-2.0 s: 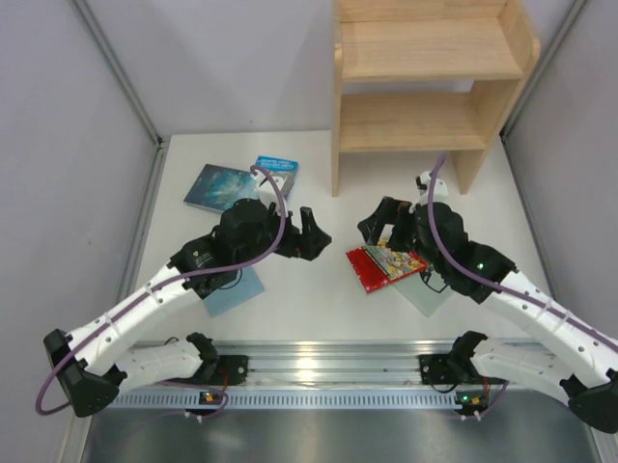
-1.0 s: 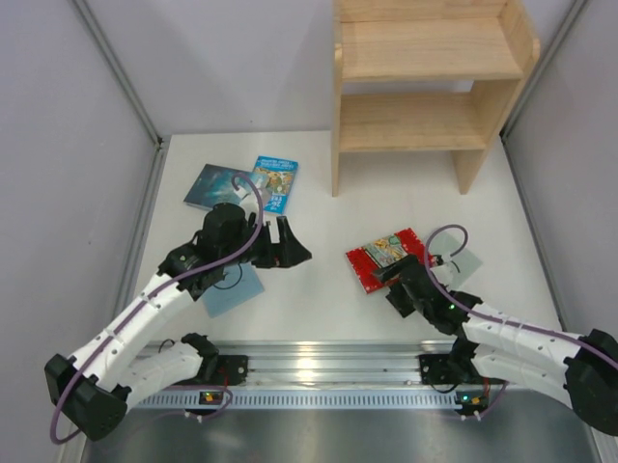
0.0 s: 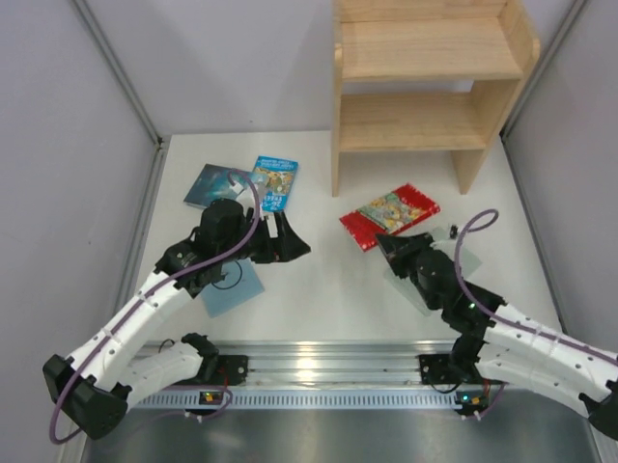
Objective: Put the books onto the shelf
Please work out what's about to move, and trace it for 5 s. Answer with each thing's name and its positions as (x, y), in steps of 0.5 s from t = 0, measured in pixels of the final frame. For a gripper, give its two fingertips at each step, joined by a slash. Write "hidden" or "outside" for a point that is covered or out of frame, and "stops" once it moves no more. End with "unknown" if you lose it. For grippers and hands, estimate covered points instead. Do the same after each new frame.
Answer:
red illustrated book: (389, 217) (401, 109) (404, 18) (396, 33) (396, 42) (396, 42) (395, 39) (395, 38) (395, 38) (391, 37) (387, 35)
robot's left gripper: (284, 249)/(308, 247) (283, 237)/(307, 235) (280, 238)/(305, 236) (280, 245)/(305, 243) (280, 245)/(305, 242) (280, 246)/(305, 243) (282, 247)/(307, 244) (280, 246)/(305, 242) stops
robot's right gripper: (378, 236)/(379, 238) (456, 66)/(457, 69) (381, 46)/(383, 49) (371, 34)/(378, 52) (374, 55)/(379, 68) (384, 61)/(386, 65) (382, 58)/(382, 59) (399, 56)/(399, 56) (463, 45)/(463, 45) (445, 50)/(445, 50) (435, 44)/(435, 44)

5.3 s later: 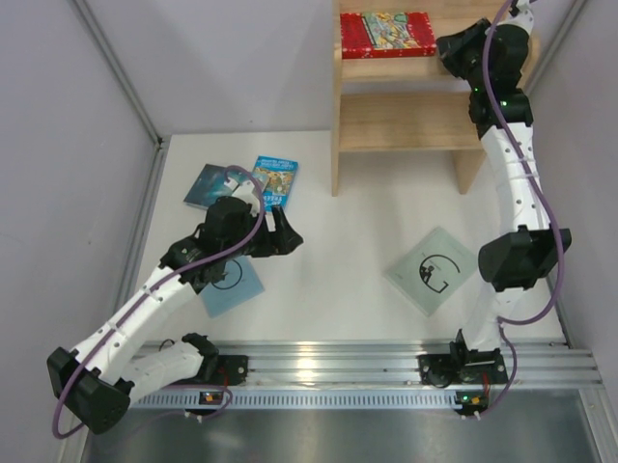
pale green book: (433, 271) (433, 271) (433, 271) (433, 271) (413, 268) (380, 264) (368, 265) stops
robot's left gripper: (274, 241)/(300, 239) (268, 231)/(297, 229) (281, 232)/(306, 232) (313, 265)/(333, 266) (288, 247)/(308, 241) (285, 249)/(305, 245) (312, 218)/(318, 218) (332, 226)/(337, 226) (327, 234)/(334, 233) (318, 245)/(328, 244) (328, 265)/(328, 265)
robot's right gripper: (436, 41)/(437, 43) (447, 29)/(471, 49) (448, 154)/(474, 174) (452, 250)/(475, 276) (434, 247)/(459, 266) (363, 244)/(389, 242) (376, 261)/(377, 262) (369, 298)/(369, 298) (389, 269)/(397, 276) (398, 249)/(422, 261) (372, 258)/(397, 258)

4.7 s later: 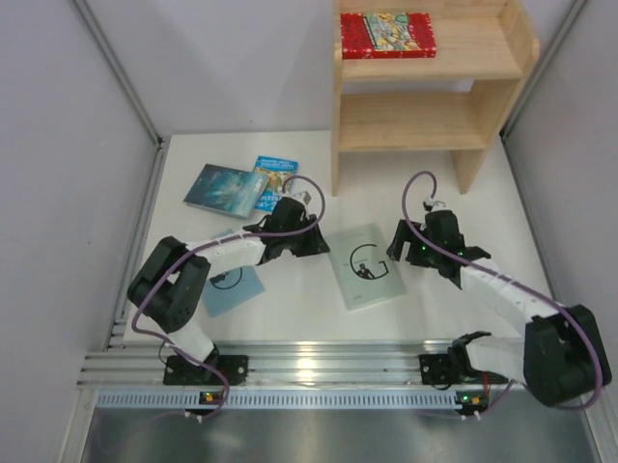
pale green book: (366, 266) (363, 266) (352, 264) (351, 268) (349, 263) (346, 263) (345, 264) (343, 270) (352, 252) (363, 226) (372, 207)
robot's left gripper: (321, 250)/(329, 249) (330, 267)/(330, 267) (327, 276)/(328, 276) (329, 270)/(335, 267) (329, 263)/(338, 260) (337, 255)/(345, 252) (332, 253)/(344, 251) (328, 259)/(331, 258) (323, 228)/(326, 224) (342, 206)/(344, 203) (351, 204)/(353, 200)
robot's right gripper: (389, 251)/(417, 256) (360, 259)/(384, 258) (358, 252)/(376, 254) (357, 266)/(370, 270) (357, 264)/(368, 266) (356, 268)/(367, 269) (359, 265)/(372, 265) (358, 258)/(378, 260) (388, 229)/(394, 252) (389, 224)/(387, 249) (394, 217)/(393, 220)

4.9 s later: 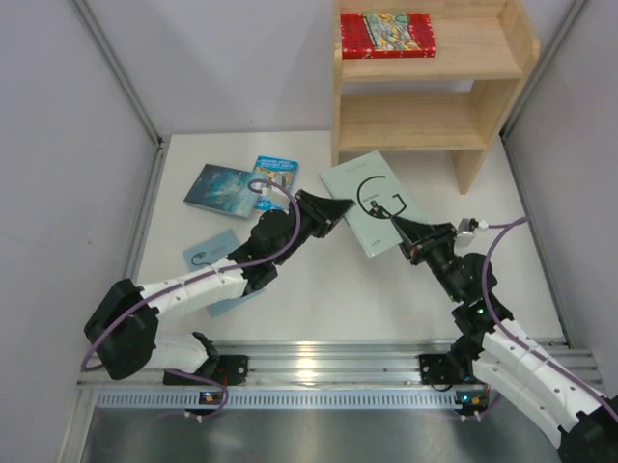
pale green book: (374, 204) (362, 226) (350, 249) (350, 241) (358, 221) (366, 204) (369, 202) (373, 199) (368, 193) (364, 187) (380, 179)
robot's left gripper: (350, 205)/(352, 201) (322, 223)/(334, 219) (276, 218)/(298, 219) (307, 244)/(311, 246) (324, 216)/(325, 214) (333, 184)/(334, 180) (344, 180)/(346, 177) (341, 193)/(343, 189) (330, 187)/(330, 184) (325, 184)/(325, 180) (312, 188)/(318, 175)
robot's right gripper: (392, 219)/(391, 222) (393, 231)/(393, 232) (377, 250)/(378, 251) (369, 256)/(369, 256) (383, 216)/(385, 225) (392, 205)/(394, 224) (383, 202)/(381, 217) (385, 201)/(385, 211) (379, 186)/(379, 198) (382, 190)/(381, 193) (398, 182)/(399, 186)

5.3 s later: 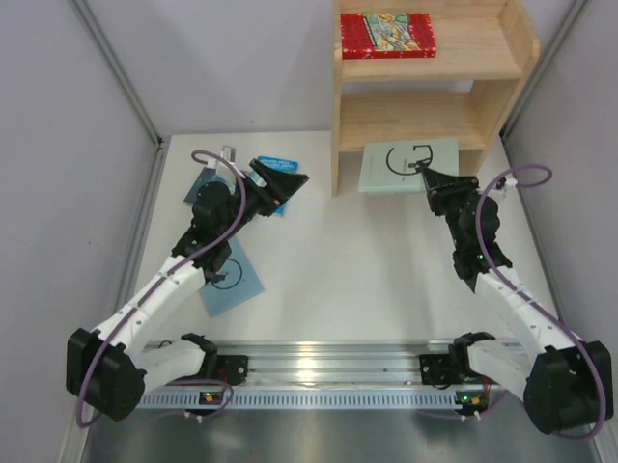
pale green book: (409, 166) (397, 131) (387, 119) (382, 113) (384, 114) (385, 117) (384, 114) (385, 110) (386, 113) stops
robot's left gripper: (292, 189)/(305, 176) (269, 211)/(287, 202) (261, 219)/(280, 212) (258, 224)/(278, 217) (257, 225)/(277, 218) (254, 227)/(272, 221) (254, 230)/(272, 223) (253, 231)/(271, 224) (255, 231)/(273, 224) stops
robot's right gripper: (425, 169)/(425, 173) (411, 125)/(412, 129) (395, 118)/(396, 122) (393, 109)/(394, 114) (389, 99)/(395, 122) (395, 106)/(409, 131) (407, 121)/(417, 133) (408, 107)/(414, 113) (404, 115)/(420, 128) (408, 121)/(425, 133) (416, 124)/(425, 129)

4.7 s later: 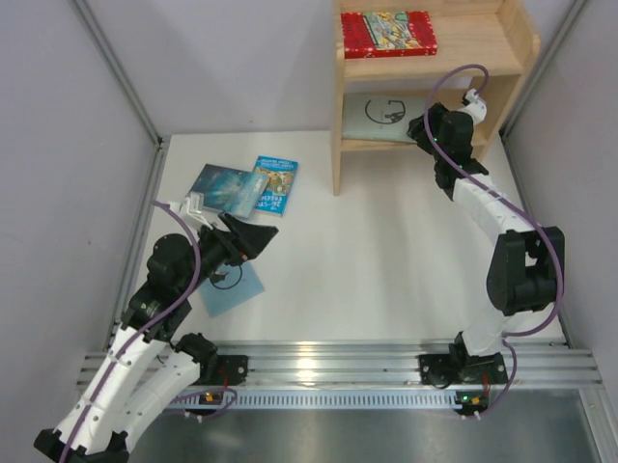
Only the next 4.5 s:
light blue swan book: (223, 273) (223, 273) (223, 273) (223, 273) (223, 273) (223, 273) (223, 273) (225, 272) (257, 276) (277, 282)
robot's left gripper: (258, 234)/(275, 227) (258, 234)/(275, 227) (258, 234)/(275, 228) (258, 234)/(276, 228) (248, 229)/(267, 217) (166, 243)/(170, 233) (169, 284)/(169, 284) (187, 266)/(187, 266) (226, 266)/(226, 266) (247, 274)/(247, 274)
robot's right gripper: (411, 123)/(426, 133) (414, 122)/(423, 127) (402, 113)/(421, 123) (403, 110)/(431, 120) (406, 125)/(436, 134) (344, 215)/(369, 220) (330, 238)/(355, 239) (341, 245)/(365, 246) (335, 252)/(354, 254) (298, 275)/(314, 278)

